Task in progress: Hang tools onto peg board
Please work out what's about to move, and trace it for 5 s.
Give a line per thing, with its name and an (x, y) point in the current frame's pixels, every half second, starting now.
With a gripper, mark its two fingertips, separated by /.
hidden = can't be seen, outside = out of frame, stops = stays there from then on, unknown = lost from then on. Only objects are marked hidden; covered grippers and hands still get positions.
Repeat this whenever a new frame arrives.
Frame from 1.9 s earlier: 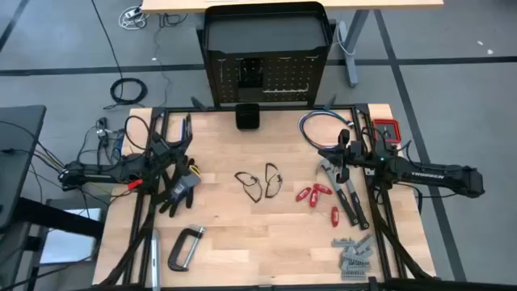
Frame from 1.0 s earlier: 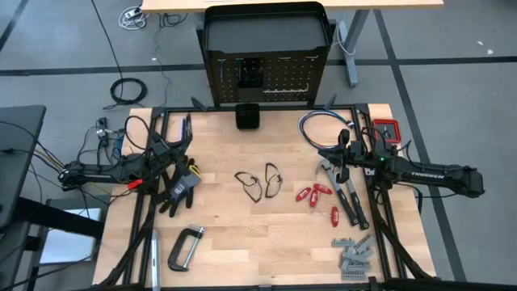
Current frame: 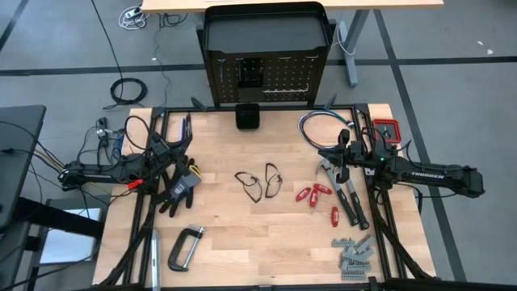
claw hammer with black grip: (338, 192) (338, 192) (338, 192) (338, 192) (338, 192) (338, 193) (337, 194) (338, 189) (317, 172) (293, 162) (290, 158)
robot's left gripper: (191, 139)/(192, 140) (189, 137)/(189, 137) (195, 142)/(195, 143) (206, 149)/(208, 153) (220, 152)/(222, 158) (230, 154)/(232, 161) (233, 157)/(235, 164) (233, 158)/(235, 166) (236, 155)/(238, 161) (255, 159)/(257, 165) (254, 153)/(258, 161)
robot's right gripper: (318, 152)/(318, 151) (320, 149)/(320, 148) (304, 150)/(304, 148) (297, 188)/(298, 180) (301, 182)/(303, 175) (329, 179)/(335, 175) (326, 184)/(332, 181) (324, 177)/(328, 174) (301, 165)/(304, 161) (276, 162)/(277, 158) (274, 162)/(274, 157)

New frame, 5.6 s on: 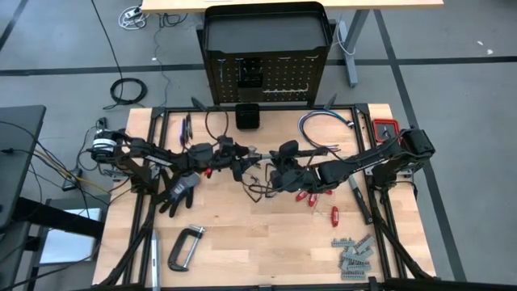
claw hammer with black grip: (287, 154) (287, 154) (286, 158) (261, 152) (246, 147) (245, 145) (243, 143) (236, 131) (229, 118) (224, 108) (227, 107)
robot's left gripper: (256, 149)/(260, 158) (258, 150)/(261, 159) (258, 154)/(258, 157) (229, 148)/(230, 152) (216, 146)/(218, 149) (216, 144)/(218, 147) (216, 144)/(218, 147) (197, 130)/(202, 137) (192, 126)/(197, 133) (198, 139)/(201, 147) (192, 138)/(196, 147)
robot's right gripper: (270, 157)/(270, 153) (271, 155)/(271, 151) (269, 164)/(270, 157) (289, 157)/(292, 145) (260, 153)/(262, 139) (257, 147)/(259, 135) (257, 142)/(258, 137) (262, 141)/(264, 136) (245, 128)/(250, 124) (225, 127)/(232, 125) (228, 127)/(234, 126)

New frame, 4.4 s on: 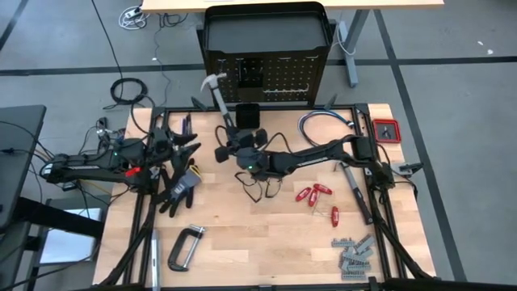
claw hammer with black grip: (224, 108) (226, 108) (230, 101) (233, 94) (234, 92) (232, 91) stops
robot's left gripper: (198, 137)/(201, 145) (192, 138)/(195, 147) (192, 139)/(196, 148) (192, 138)/(196, 147) (192, 137)/(195, 146) (191, 135)/(195, 144) (191, 139)/(195, 148) (197, 153)/(198, 163) (211, 177)/(209, 185) (215, 184)/(213, 192) (216, 181)/(215, 190)
robot's right gripper: (227, 128)/(233, 125) (226, 128)/(233, 127) (230, 118)/(236, 118) (230, 113)/(236, 113) (228, 115)/(235, 114) (223, 118)/(232, 117) (220, 127)/(232, 120) (272, 160)/(282, 153) (329, 181)/(340, 175) (343, 177)/(352, 171) (337, 178)/(343, 174)

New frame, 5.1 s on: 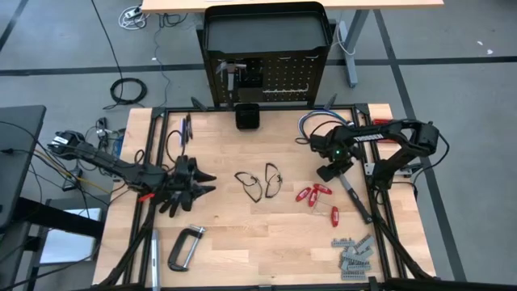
claw hammer with black grip: (351, 191) (336, 187) (298, 173) (285, 170) (279, 169) (272, 169) (262, 167) (256, 167) (254, 168) (254, 169) (253, 163)
robot's left gripper: (216, 178)/(216, 187) (218, 166)/(220, 173) (225, 165)/(227, 173) (234, 166)/(236, 174) (243, 162)/(247, 170) (245, 168)/(246, 170) (235, 167)/(236, 170) (227, 164)/(227, 168) (227, 165)/(227, 168) (227, 165)/(228, 168) (216, 156)/(216, 165)
robot's right gripper: (336, 178)/(340, 175) (317, 173)/(321, 170) (275, 169)/(276, 164) (256, 164)/(256, 159) (250, 165)/(251, 160) (251, 174)/(252, 168) (283, 172)/(287, 162) (275, 179)/(278, 167) (268, 178)/(272, 165) (266, 173)/(268, 166) (270, 170)/(273, 165)

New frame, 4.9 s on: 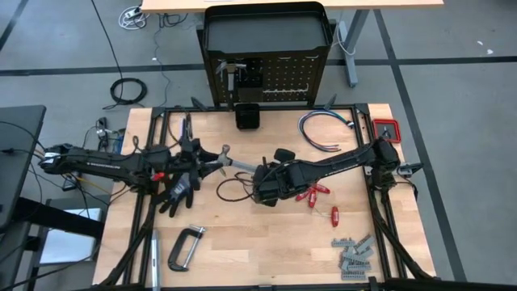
claw hammer with black grip: (254, 169) (248, 137) (240, 110) (228, 103) (229, 96) stops
robot's left gripper: (221, 157)/(221, 165) (201, 149)/(201, 158) (203, 151)/(202, 160) (203, 152)/(202, 160) (203, 152)/(202, 161) (203, 152)/(202, 161) (203, 152)/(202, 161) (203, 154)/(202, 162) (203, 154)/(202, 163) (205, 155)/(204, 164) (217, 159)/(217, 168)
robot's right gripper: (267, 174)/(269, 168) (248, 149)/(253, 146) (228, 121)/(233, 120) (214, 115)/(219, 114) (218, 107)/(222, 107) (218, 108)/(223, 108) (214, 112)/(224, 111) (215, 125)/(226, 122) (225, 142)/(235, 134) (250, 187)/(257, 176) (273, 190)/(285, 187)

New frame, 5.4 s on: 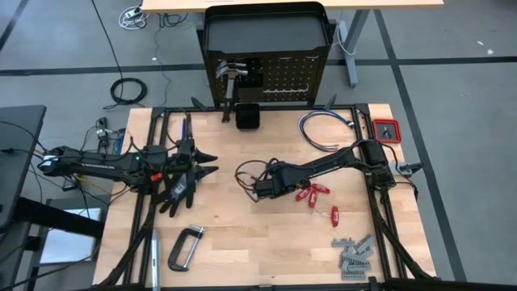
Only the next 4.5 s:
black-framed safety glasses: (271, 179) (261, 174) (250, 170) (239, 166) (228, 166) (228, 165) (233, 160) (261, 138) (288, 116) (310, 91)
robot's left gripper: (217, 159)/(218, 168) (217, 158)/(218, 167) (217, 158)/(218, 167) (222, 167)/(221, 178) (227, 176)/(223, 186) (223, 175)/(218, 187) (220, 181)/(214, 192) (229, 176)/(227, 188) stops
robot's right gripper: (275, 188)/(286, 185) (279, 189)/(285, 188) (281, 180)/(283, 179) (249, 160)/(249, 160) (237, 158)/(238, 157) (237, 158)/(237, 157) (237, 154)/(238, 153) (259, 144)/(260, 144) (295, 118)/(296, 118) (327, 90)/(328, 90)

